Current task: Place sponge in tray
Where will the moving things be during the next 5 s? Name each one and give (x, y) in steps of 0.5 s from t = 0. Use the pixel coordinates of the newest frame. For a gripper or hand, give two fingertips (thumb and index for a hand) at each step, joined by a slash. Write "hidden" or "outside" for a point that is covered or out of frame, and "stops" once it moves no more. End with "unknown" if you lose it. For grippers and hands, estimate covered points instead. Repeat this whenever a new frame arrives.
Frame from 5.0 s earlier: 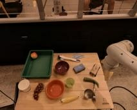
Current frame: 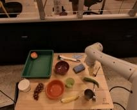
robot's right gripper: (91, 75)/(85, 64) (88, 76)/(83, 64) (86, 76)/(82, 65) (85, 76)/(81, 65) (85, 76)/(82, 65) (85, 76)/(82, 65) (85, 77)/(82, 65) stops

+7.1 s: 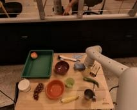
human hand: (66, 14)/(63, 15) (57, 14)/(53, 15) (56, 14)/(53, 15) (66, 14)/(63, 15) (67, 15)/(64, 15) (67, 15)/(65, 16) (67, 15)/(65, 16) (65, 15)/(62, 16) (63, 15)/(60, 16) (61, 15)/(58, 16) (58, 15)/(56, 16)
robot's right gripper: (87, 76)/(85, 66) (87, 76)/(85, 65) (87, 76)/(85, 65) (86, 75)/(84, 64) (84, 74)/(82, 63) (82, 74)/(80, 63) (82, 74)/(79, 64) (82, 74)/(80, 64) (83, 74)/(81, 64) (84, 74)/(82, 64) (84, 75)/(83, 64)

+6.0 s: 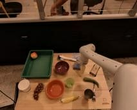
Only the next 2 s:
human hand: (54, 15)/(52, 16) (53, 11)/(50, 12) (52, 15)/(49, 16) stops
robot's right gripper: (82, 74)/(80, 63) (80, 71)/(79, 66) (79, 69)/(79, 68) (79, 69)/(79, 68) (79, 67)/(79, 65)

